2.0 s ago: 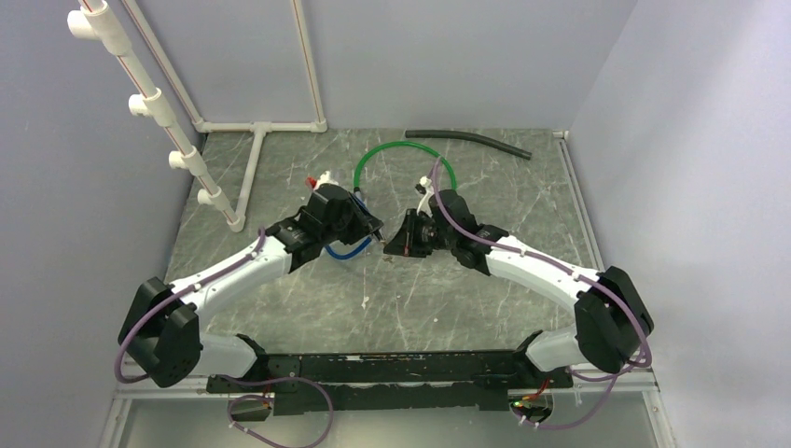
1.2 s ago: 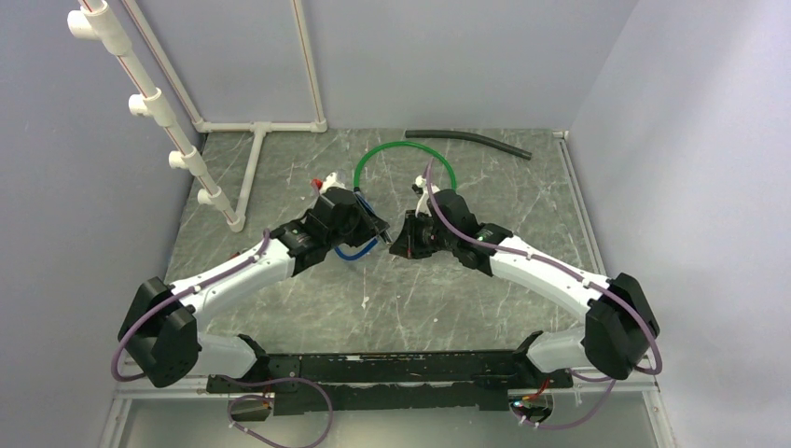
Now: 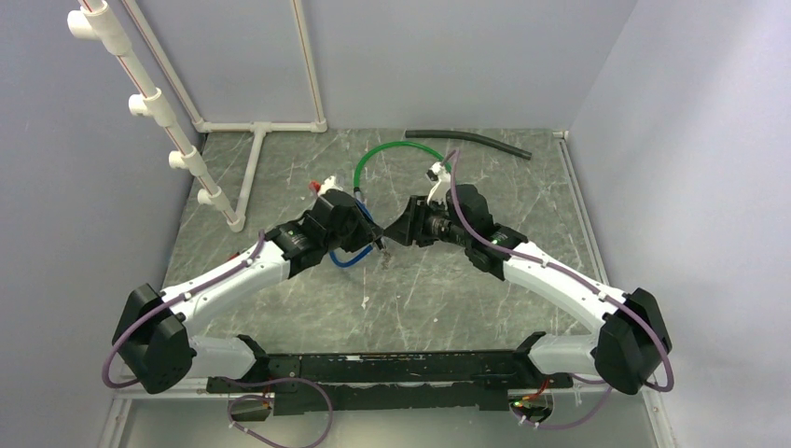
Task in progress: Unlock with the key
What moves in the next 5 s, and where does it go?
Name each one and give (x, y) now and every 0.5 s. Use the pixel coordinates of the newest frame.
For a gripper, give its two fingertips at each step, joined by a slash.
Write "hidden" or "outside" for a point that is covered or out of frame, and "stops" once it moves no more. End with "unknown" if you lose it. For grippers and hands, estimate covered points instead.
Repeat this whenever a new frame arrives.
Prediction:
robot's right gripper: (385, 232)/(396, 230) (391, 247)/(400, 246) (385, 252)/(390, 251) (381, 258)/(386, 258) (380, 257)/(381, 256) (384, 249)/(384, 249) (389, 250)/(389, 250) (392, 253)/(399, 250) (385, 250)/(396, 246) (385, 255)/(391, 253) (386, 254)/(386, 254)

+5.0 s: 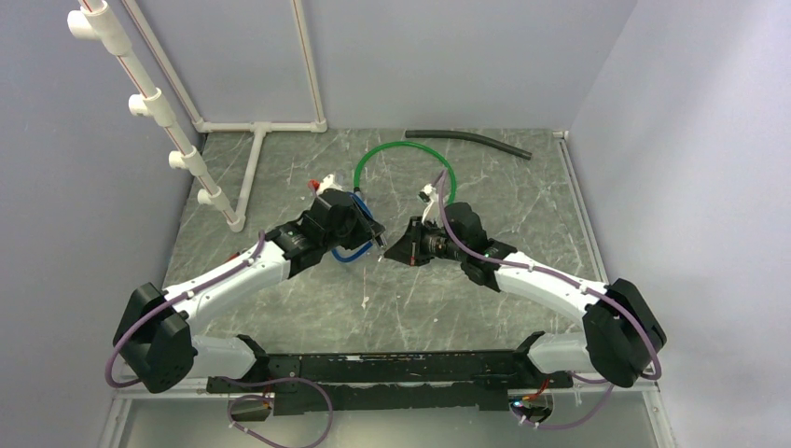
blue cable lock: (356, 229) (362, 224) (361, 214) (362, 197) (362, 176) (357, 177) (354, 195) (354, 212) stops
small metal keys: (382, 256) (381, 253) (375, 249) (370, 243) (368, 238) (368, 240) (369, 246) (369, 257) stops
robot's left gripper: (377, 231)/(382, 228) (377, 228)/(381, 225) (372, 214)/(374, 212) (367, 210)/(369, 209) (366, 194)/(365, 196) (364, 194)/(365, 195) (367, 218)/(371, 218) stops
robot's right gripper: (386, 254)/(386, 254) (382, 252)/(383, 252) (380, 240)/(380, 240) (372, 236)/(372, 236) (370, 224)/(370, 224) (371, 224)/(370, 224) (380, 223)/(382, 220) (380, 242)/(391, 238) (365, 261)/(372, 258) (364, 255)/(370, 252) (363, 251)/(365, 250)

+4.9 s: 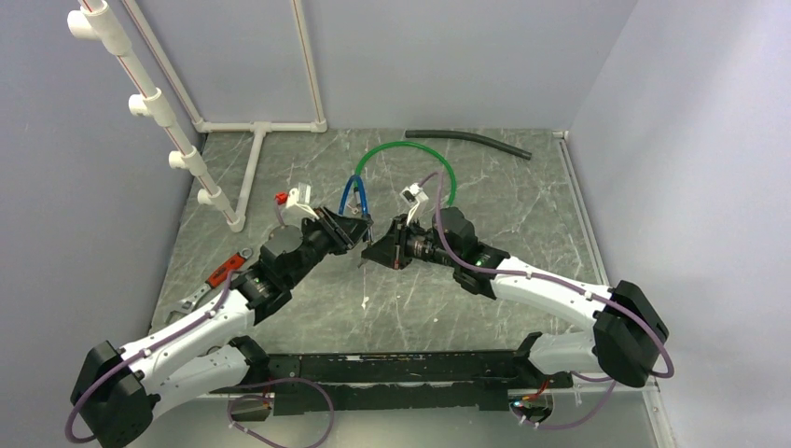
blue cable lock: (355, 209) (355, 206) (355, 203) (361, 180) (361, 167) (363, 172) (354, 200) (353, 210) (356, 211) (356, 212) (357, 220)
small metal keys: (363, 259) (368, 251) (368, 252) (364, 248) (362, 251) (368, 254) (373, 254) (376, 255) (379, 256) (381, 257) hidden
robot's left gripper: (366, 221)/(370, 220) (366, 220)/(369, 219) (364, 221)/(367, 220) (365, 205)/(366, 206) (365, 205)/(363, 210) (370, 203)/(369, 208) (367, 216)/(371, 216) (369, 222)/(373, 221) (375, 224)/(379, 223) (375, 226)/(378, 225) (371, 230)/(375, 230)
robot's right gripper: (363, 252)/(364, 251) (364, 246)/(367, 244) (366, 248)/(366, 247) (363, 236)/(363, 236) (362, 240)/(362, 239) (369, 244)/(366, 239) (377, 238)/(391, 225) (377, 244)/(395, 234) (371, 242)/(385, 237) (370, 244)/(378, 241) (368, 248)/(376, 245)

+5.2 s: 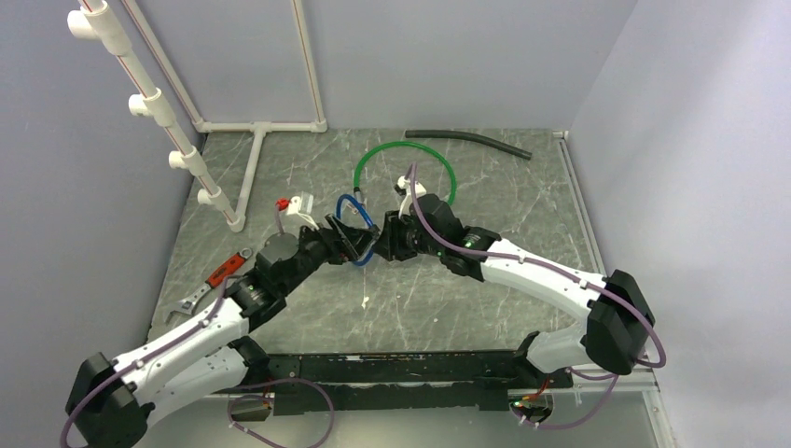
blue cable lock: (358, 229) (362, 230) (373, 231) (374, 231) (374, 233) (378, 239) (379, 237) (389, 229) (395, 249) (394, 257) (394, 257)
small metal keys: hidden hidden (404, 270) (405, 271) (405, 274) (410, 280) (421, 278) (452, 270) hidden (473, 308) (475, 307)
robot's left gripper: (355, 232)/(375, 231) (306, 247)/(338, 236) (309, 293)/(339, 271) (343, 304)/(363, 276) (362, 288)/(372, 261) (384, 272)/(385, 268) (361, 271)/(362, 269) (332, 251)/(334, 250) (332, 266)/(334, 266) (321, 266)/(348, 265) (308, 248)/(344, 245)
robot's right gripper: (374, 248)/(382, 245) (381, 248)/(389, 246) (394, 253)/(402, 252) (397, 254)/(405, 254) (397, 259)/(404, 258) (396, 264)/(404, 263) (410, 252)/(417, 250) (450, 242)/(458, 243) (459, 279)/(468, 281) (453, 275)/(478, 284) (456, 245)/(488, 252)

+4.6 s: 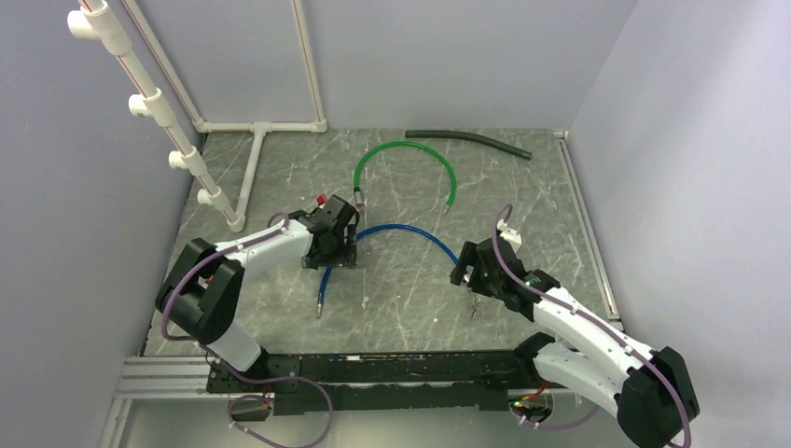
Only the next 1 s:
robot's left gripper: (318, 266)/(349, 265) (300, 240)/(338, 237) (273, 234)/(313, 237)
robot's right gripper: (453, 273)/(484, 284) (453, 234)/(485, 239) (449, 222)/(478, 220)

